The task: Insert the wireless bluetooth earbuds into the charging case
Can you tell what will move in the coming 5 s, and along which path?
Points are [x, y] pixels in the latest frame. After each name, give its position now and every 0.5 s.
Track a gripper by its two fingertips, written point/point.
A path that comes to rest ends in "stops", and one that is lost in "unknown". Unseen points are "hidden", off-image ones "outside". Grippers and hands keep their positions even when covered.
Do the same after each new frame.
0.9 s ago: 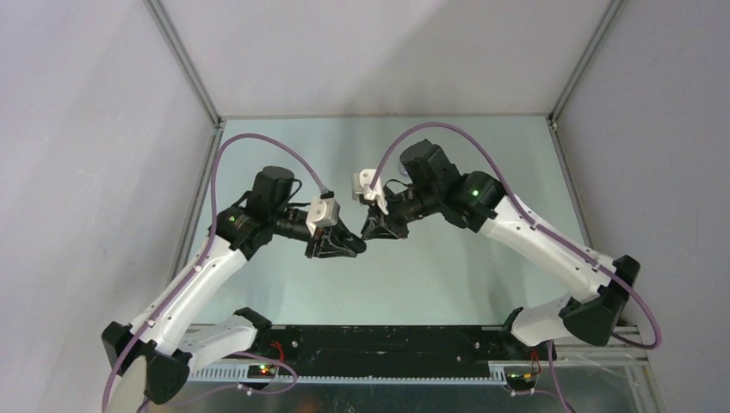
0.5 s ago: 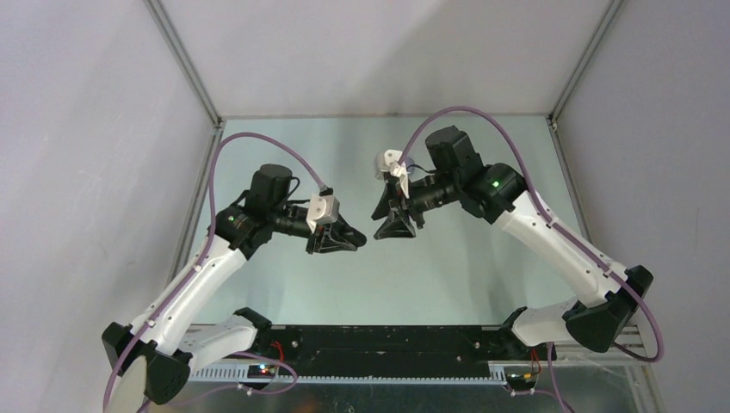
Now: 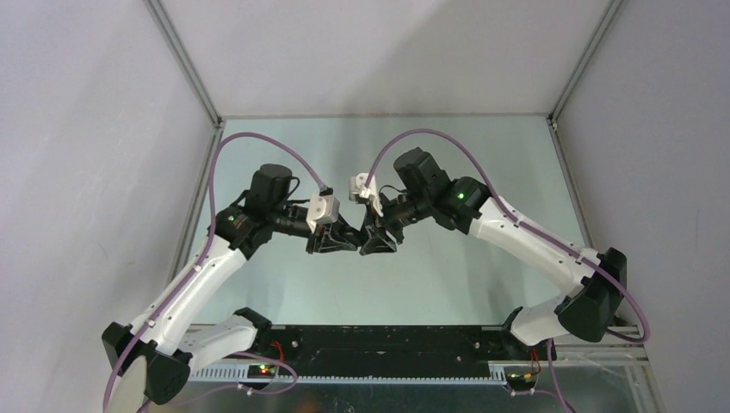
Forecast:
black earbud charging case: [355, 237] [355, 236] [355, 235] [354, 233] [351, 229] [380, 199] [399, 195] [371, 172] [368, 160] stops
robot's left gripper: [359, 237]/[358, 247] [359, 236]/[358, 245] [359, 236]/[358, 245] [360, 231]/[358, 248] [359, 221]/[356, 258] [335, 192]/[344, 230] [328, 182]/[343, 217] stops
robot's right gripper: [360, 252]/[359, 238] [359, 250]/[358, 237] [359, 248]/[358, 235] [360, 245]/[359, 237] [360, 240]/[360, 233] [386, 211]/[387, 204] [412, 210]/[415, 206] [374, 187]/[379, 186] [365, 175]/[370, 175] stops

